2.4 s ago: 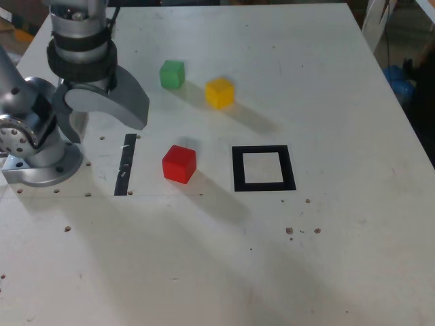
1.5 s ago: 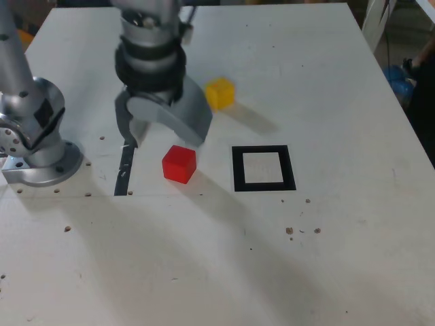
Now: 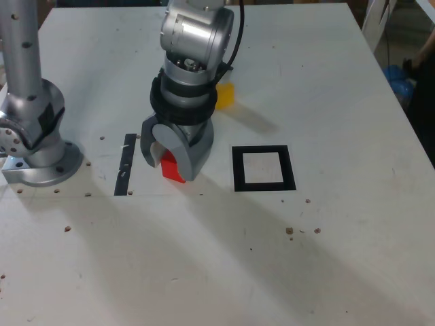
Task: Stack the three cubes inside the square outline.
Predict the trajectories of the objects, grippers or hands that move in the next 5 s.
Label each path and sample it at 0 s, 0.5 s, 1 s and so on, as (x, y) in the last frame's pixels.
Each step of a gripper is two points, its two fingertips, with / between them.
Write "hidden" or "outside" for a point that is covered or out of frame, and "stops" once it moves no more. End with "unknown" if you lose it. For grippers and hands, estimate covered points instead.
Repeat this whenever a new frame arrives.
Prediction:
red cube: (177, 164) (211, 147) (238, 143) (261, 148) (262, 154) (263, 158) stops
gripper: (179, 168)/(167, 162) (204, 155)/(194, 151) (254, 152)/(242, 150) (261, 153)/(250, 151) (262, 159)/(250, 157) (296, 169)/(247, 159) (297, 134)/(239, 125) (237, 72)/(190, 71) (248, 83)/(206, 89) (239, 95)/(207, 100) (219, 95)/(206, 97)

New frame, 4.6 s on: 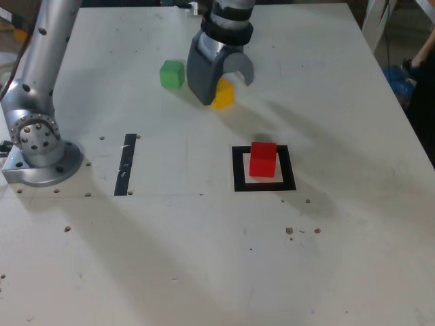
yellow cube: (220, 93) (223, 93) (235, 90) (253, 90) (260, 112) (258, 126) (260, 135) (263, 141) stops
gripper: (231, 95)/(205, 99) (220, 95)/(209, 97) (230, 93)/(222, 94) (254, 89)/(244, 87) (263, 116)/(252, 114) (258, 131)/(248, 128) (257, 135)/(247, 132) (266, 144)/(252, 140) (297, 153)/(249, 140) (272, 92)/(213, 75) (203, 21)/(150, 5)

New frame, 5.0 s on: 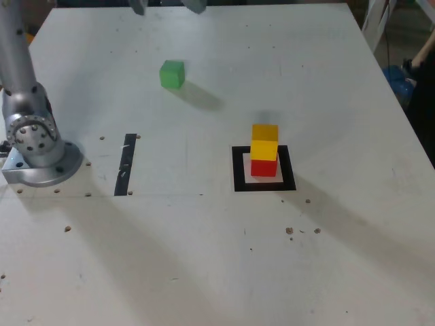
yellow cube: (264, 142) (264, 142) (264, 142) (264, 142) (264, 142) (264, 142) hidden hidden hidden hidden (272, 87)
green cube: (172, 75) (172, 75) (172, 75) (172, 75) (172, 74) (169, 71) (186, 74) (218, 84) (250, 93) (257, 106) (292, 124)
gripper: (203, 18)/(149, 2) (203, 59)/(156, 43) (191, 79)/(148, 58) (186, 86)/(157, 72) (176, 85)/(161, 79) (169, 79)/(161, 76) (190, 72)/(181, 69) (227, 81)/(216, 79) (253, 103)/(241, 101) (255, 118)/(243, 115) (290, 135)/(279, 133)

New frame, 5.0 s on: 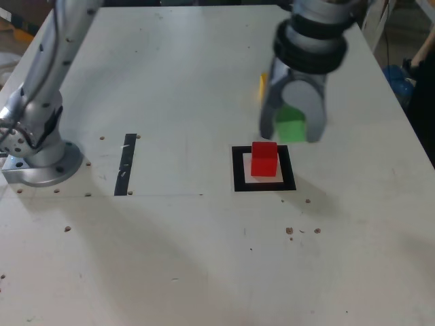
yellow cube: (272, 87) (272, 87) (272, 87) (272, 87) (272, 87) (272, 87) (272, 87) (271, 83) (271, 78) (268, 92) (265, 120)
green cube: (292, 124) (318, 144) (319, 153) (320, 162) stops
gripper: (290, 135)/(279, 133) (317, 156)/(306, 153) (333, 173)/(311, 166) (361, 182)/(302, 161) (306, 87)/(252, 75) (285, 79)/(239, 77) (290, 92)/(252, 88) (276, 92)/(254, 90) (269, 90)/(261, 89) (266, 94)/(257, 93) (265, 124)/(256, 123)

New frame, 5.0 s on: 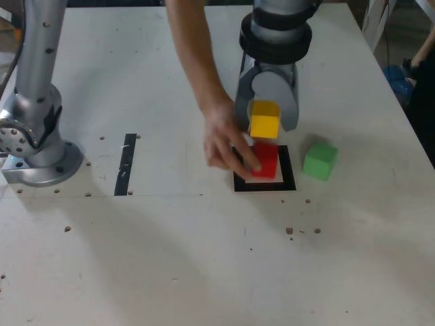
red cube: (264, 160) (238, 177) (211, 193) (211, 193) (211, 193) (211, 193) (211, 193) (211, 193) (215, 193) (216, 186) (235, 167)
yellow cube: (265, 120) (256, 124) (246, 128) (224, 130) (215, 128) (215, 136) (215, 137) hidden hidden hidden hidden
gripper: (265, 124)/(256, 123) (263, 137)/(253, 135) (245, 133)/(236, 131) (226, 136)/(214, 135) (253, 120)/(197, 115) (257, 122)/(196, 115) (236, 180)/(187, 147) (226, 217)/(187, 183) (218, 214)/(198, 198) (211, 199)/(200, 191) (257, 169)/(243, 166)

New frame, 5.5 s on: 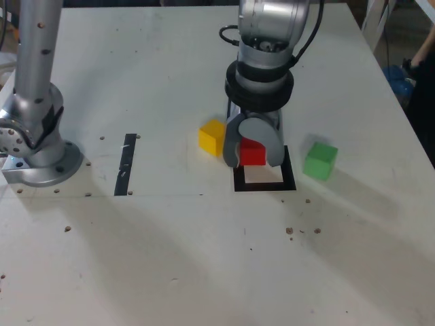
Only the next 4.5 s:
red cube: (253, 147) (260, 152) (268, 159) stops
gripper: (256, 160)/(243, 158) (265, 165)/(253, 164) (309, 176)/(256, 170) (314, 154)/(253, 151) (299, 120)/(238, 104) (347, 129)/(284, 109) (307, 123)/(249, 97) (243, 134)/(193, 103) (222, 149)/(186, 124) (221, 150)/(195, 135)

